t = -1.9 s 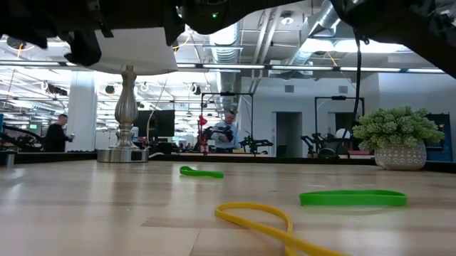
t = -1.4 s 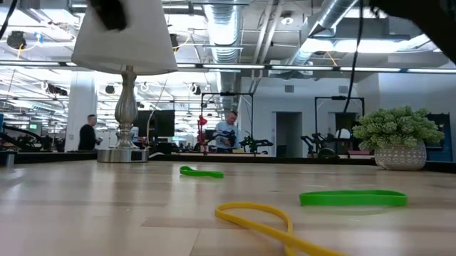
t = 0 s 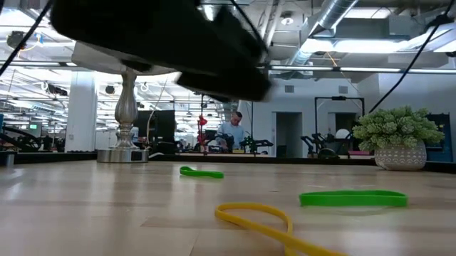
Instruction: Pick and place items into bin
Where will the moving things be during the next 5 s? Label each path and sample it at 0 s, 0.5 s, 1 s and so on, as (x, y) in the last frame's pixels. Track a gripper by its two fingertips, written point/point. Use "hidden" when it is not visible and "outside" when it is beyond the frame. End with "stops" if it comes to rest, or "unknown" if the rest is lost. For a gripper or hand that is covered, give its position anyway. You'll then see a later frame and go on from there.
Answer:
yellow rubber band: (276, 231) (279, 233) (277, 236) (206, 218) (81, 161) (6, 127) hidden hidden hidden hidden hidden
robot's left gripper: (269, 79)/(237, 56) (343, 200)/(303, 208) (274, 249)/outside (128, 77)/(128, 77) outside outside outside outside (22, 29)/(4, 18) outside (129, 8)/(127, 4)
robot's right gripper: outside outside outside outside outside outside outside (297, 35)/(294, 53) (424, 142)/(408, 155) (350, 163)/(348, 167) (351, 159)/(349, 162)

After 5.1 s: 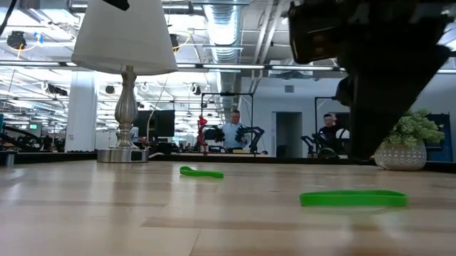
green rubber band: (353, 198) (353, 198) (350, 197) (306, 167) (148, 51) hidden hidden hidden hidden hidden hidden
robot's left gripper: (129, 8)/(127, 4) (131, 7)/(130, 3) (134, 4)/(134, 0) (169, 55)/(169, 47) (179, 7)/outside outside outside outside outside outside (153, 49)/(151, 44)
robot's right gripper: (357, 157)/(355, 161) (372, 197)/(368, 196) (363, 197)/(363, 196) (330, 184)/(330, 184) (161, 51)/(161, 51) outside outside outside outside (280, 4)/(276, 8) outside

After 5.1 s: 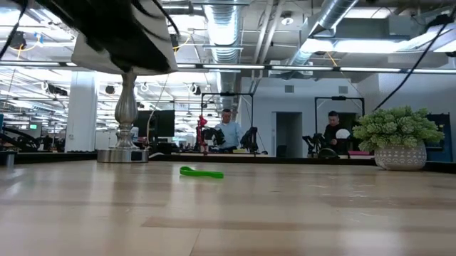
robot's left gripper: (170, 66)/(168, 61) (220, 164)/(220, 165) (212, 182)/(212, 183) (113, 44)/(113, 44) outside outside outside outside outside outside outside
robot's right gripper: outside/(368, 1) (386, 35)/(378, 44) (387, 38)/(379, 48) (374, 19)/(367, 35) (354, 1)/(349, 19) (353, 1)/(349, 19) outside/(353, 20) outside outside outside outside

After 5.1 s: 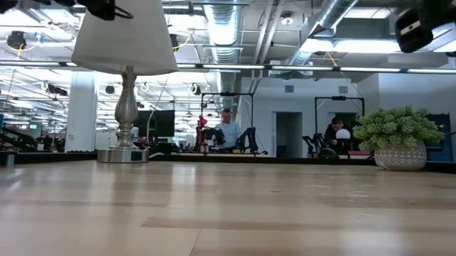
robot's left gripper: outside outside (102, 5)/outside (104, 8)/(95, 2) (97, 15)/(87, 8) (102, 49)/(92, 43) stops
robot's right gripper: outside outside outside/(411, 1) outside outside/(408, 13) (427, 22)/(401, 37) stops

